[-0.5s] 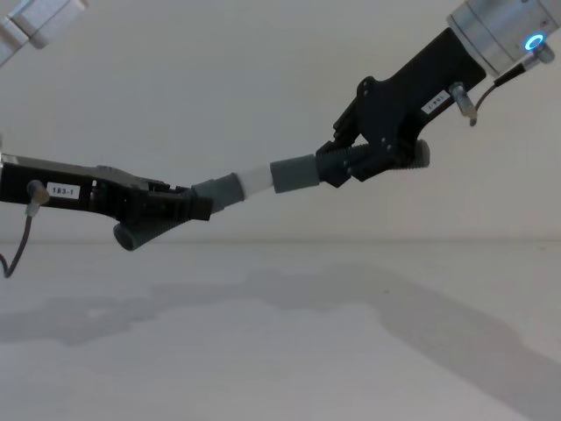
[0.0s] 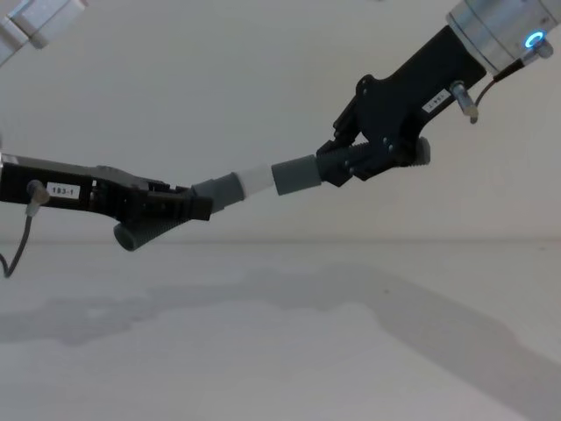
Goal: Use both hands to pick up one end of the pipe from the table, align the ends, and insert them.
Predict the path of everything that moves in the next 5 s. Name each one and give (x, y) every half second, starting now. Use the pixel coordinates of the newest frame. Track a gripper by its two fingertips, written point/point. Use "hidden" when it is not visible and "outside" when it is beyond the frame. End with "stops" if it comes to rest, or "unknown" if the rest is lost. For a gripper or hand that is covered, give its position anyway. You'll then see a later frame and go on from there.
gray corrugated pipe with socket: (351, 162) (352, 161) (353, 159) (354, 158) (356, 155) (352, 148) (352, 160) (351, 156) (352, 152) (350, 149) (346, 149)
robot's right gripper: (324, 178)/(319, 162) (321, 174)/(316, 158) (320, 170)/(314, 154) (328, 175)/(323, 159) (330, 173)/(325, 157) (326, 166)/(321, 151) (326, 177)/(321, 161) (326, 175)/(320, 159) (326, 167)/(321, 152) (325, 166)/(319, 150) (320, 167)/(315, 151)

